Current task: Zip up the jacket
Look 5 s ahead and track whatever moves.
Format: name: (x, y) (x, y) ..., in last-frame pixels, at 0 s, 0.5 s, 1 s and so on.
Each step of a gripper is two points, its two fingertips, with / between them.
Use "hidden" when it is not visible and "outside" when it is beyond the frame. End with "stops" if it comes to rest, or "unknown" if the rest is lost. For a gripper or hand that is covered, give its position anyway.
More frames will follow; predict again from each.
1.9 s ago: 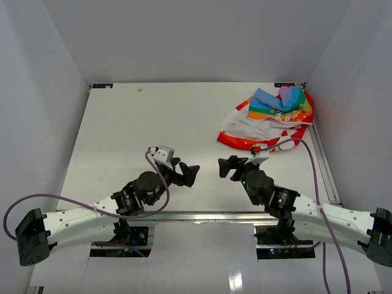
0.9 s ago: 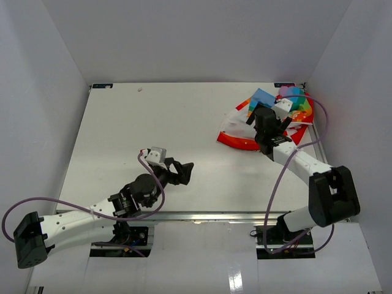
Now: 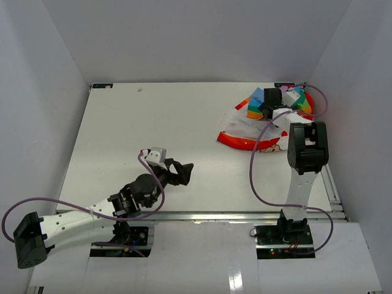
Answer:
rainbow, red and white jacket: (267, 121) (247, 121) (216, 135) (211, 140) (213, 138) (214, 136) (215, 134) (217, 129) stops
robot's left gripper: (173, 159)/(192, 163) (173, 159)/(192, 163) (170, 159)/(189, 163) (169, 159)/(189, 162) (167, 152)/(186, 151) (162, 148)/(179, 145) (171, 142)/(187, 141) (185, 129)/(201, 130) (195, 124)/(205, 130) (209, 117)/(219, 124) (211, 129)/(213, 130)
robot's right gripper: (267, 110)/(278, 121) (261, 115)/(261, 115) (213, 128)/(213, 128) (220, 123)/(221, 122) (218, 123)/(232, 120) (233, 156)/(248, 158) (234, 156)/(235, 156) (247, 128)/(249, 129) (240, 131)/(252, 132) (236, 142)/(250, 145) (225, 153)/(238, 157)

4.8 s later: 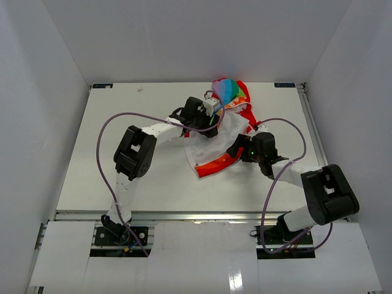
rainbow, red and white jacket: (219, 128) (216, 131) (209, 134) (203, 137) (202, 139) (201, 141) stops
robot's left gripper: (207, 127)/(217, 133) (208, 134)/(208, 134) (193, 140)/(193, 140) (194, 157)/(194, 157) (193, 149)/(193, 149) (191, 151)/(191, 151) (189, 151)/(189, 151) (181, 149)/(192, 150) (178, 152)/(187, 153) (182, 147)/(188, 148) (183, 150)/(190, 151)
robot's right gripper: (228, 150)/(241, 153) (224, 153)/(236, 157) (232, 134)/(232, 134) (228, 133)/(235, 133) (202, 133)/(211, 131) (190, 140)/(198, 139) (184, 139)/(191, 138) (186, 138)/(186, 138) (182, 133)/(182, 133) stops

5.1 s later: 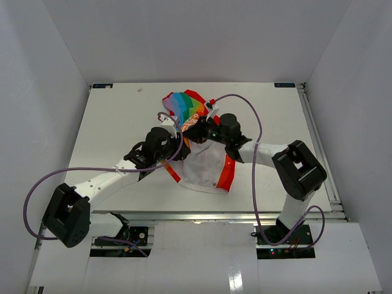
robot's left gripper: (183, 149)/(190, 150) (183, 148)/(191, 148) (180, 150)/(189, 150) (185, 148)/(191, 149) (186, 150)/(189, 150) (184, 149)/(188, 149) (183, 149)/(188, 149) (183, 150)/(187, 150) (183, 150)/(184, 150) (187, 152)/(187, 152) (190, 154)/(190, 154)
robot's right gripper: (182, 133)/(182, 133) (182, 134)/(182, 134) (182, 134)/(182, 134) (182, 133)/(182, 133) (182, 134)/(182, 134) (182, 134)/(182, 134) (182, 134)/(182, 134) (182, 134)/(182, 134) (182, 134)/(182, 134) (179, 139)/(184, 137) (192, 140)/(200, 138)

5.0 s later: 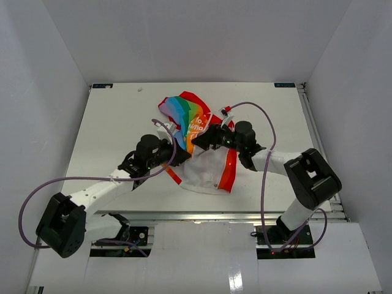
robot's left gripper: (190, 154)/(190, 154) (186, 154)/(186, 154) (185, 159)/(185, 159) (183, 158)/(183, 158) (182, 159)/(182, 159) stops
robot's right gripper: (191, 140)/(199, 138) (213, 143)/(222, 143) (229, 161)/(235, 162) (228, 159)/(232, 159) (229, 142)/(233, 142) (234, 159)/(238, 159) (232, 169)/(236, 168) (235, 169)/(240, 168) (227, 149)/(232, 149) (232, 150)/(235, 150) (231, 150)/(234, 150)

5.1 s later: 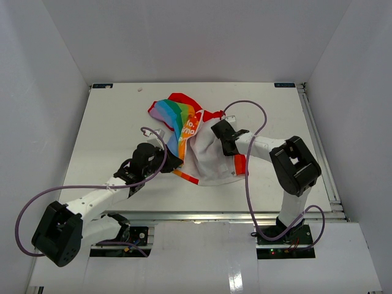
robot's right gripper: (232, 152)/(235, 151) (235, 147)/(235, 147) (242, 137)/(242, 137) (227, 137)/(227, 137) (223, 134)/(223, 134) (228, 140)/(228, 140) (221, 142)/(223, 141) (227, 137)/(234, 136) (223, 162)/(232, 160) (225, 170)/(234, 169) (227, 170)/(235, 169)

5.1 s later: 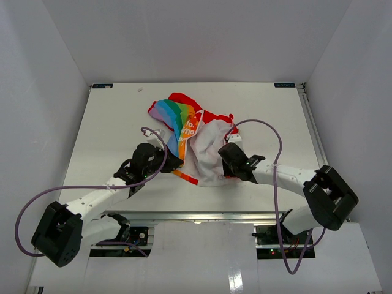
robot's right gripper: (227, 169)/(235, 168) (227, 175)/(235, 173) (226, 173)/(229, 173) (230, 172)/(230, 172) (229, 169)/(229, 169) (229, 162)/(229, 162) (227, 170)/(230, 169) (226, 172)/(229, 172) (228, 173)/(228, 173) (220, 162)/(220, 162) (219, 158)/(219, 157)

